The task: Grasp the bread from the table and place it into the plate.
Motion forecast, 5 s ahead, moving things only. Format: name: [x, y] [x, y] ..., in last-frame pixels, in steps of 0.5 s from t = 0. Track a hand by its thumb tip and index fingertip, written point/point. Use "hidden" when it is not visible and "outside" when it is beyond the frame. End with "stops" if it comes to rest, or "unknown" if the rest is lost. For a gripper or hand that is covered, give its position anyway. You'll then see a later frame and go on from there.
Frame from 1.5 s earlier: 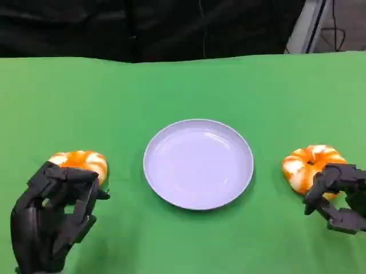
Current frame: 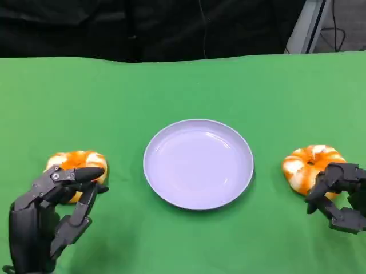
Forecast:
left robot hand: [95, 184]/[103, 171] [97, 190]/[102, 168] [98, 196]/[102, 165] [98, 202]/[98, 161] [92, 206]/[83, 150] [92, 208]/[77, 141] [92, 206]/[77, 139] [90, 204]/[77, 142] [90, 203]/[79, 147] [95, 201]/[88, 150] [92, 198]/[93, 152]

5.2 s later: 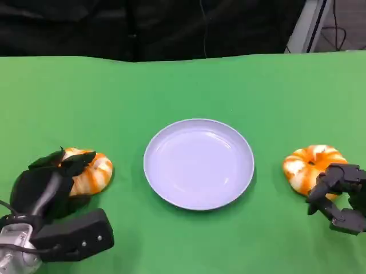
orange striped bread roll: [82, 172] [82, 173] [83, 173] [89, 170] [97, 161] [110, 150] [129, 140] [150, 130] [171, 130] [188, 138] [203, 147]
left robot hand: [90, 197]/[95, 153] [90, 195]/[96, 162] [92, 193]/[98, 170] [99, 191]/[102, 169] [106, 185]/[110, 162] [118, 176]/[122, 153] [136, 167]/[142, 143] [157, 158]/[164, 134] [176, 157]/[184, 134] [191, 164]/[200, 142] [205, 171]/[215, 150]
right robot hand: [309, 198]/[307, 201] [309, 198]/[306, 201] [309, 198]/[306, 202] [308, 199]/[306, 202] [308, 199]/[305, 202] [307, 200]/[305, 203] [307, 200]/[304, 204] [306, 200]/[303, 204] [305, 200]/[302, 204] stops

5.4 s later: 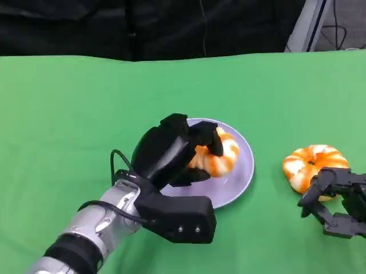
orange striped bread roll: [209, 152] [205, 158] [204, 158] [200, 158] [200, 159] [200, 160] [200, 159] [198, 161] [189, 172] stops
left robot hand: [209, 175]/[220, 154] [205, 182]/[216, 160] [205, 181]/[216, 160] [201, 179]/[216, 157] [200, 181]/[217, 155] [200, 182]/[217, 155] [201, 181]/[218, 153] [202, 180]/[219, 149] [202, 178]/[219, 137] [199, 179]/[213, 126] [183, 176]/[189, 120]

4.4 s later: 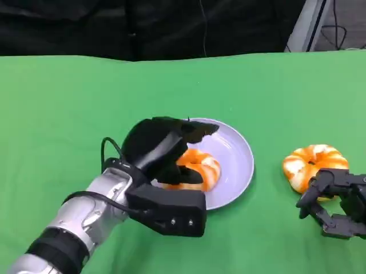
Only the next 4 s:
left robot hand: [202, 179]/[218, 127] [186, 176]/[194, 121] [171, 174]/[169, 115] [149, 182]/[143, 125] [128, 191]/[117, 134] [110, 200]/[96, 145] [101, 194]/[85, 149] [95, 187]/[96, 169] [94, 187]/[97, 182]

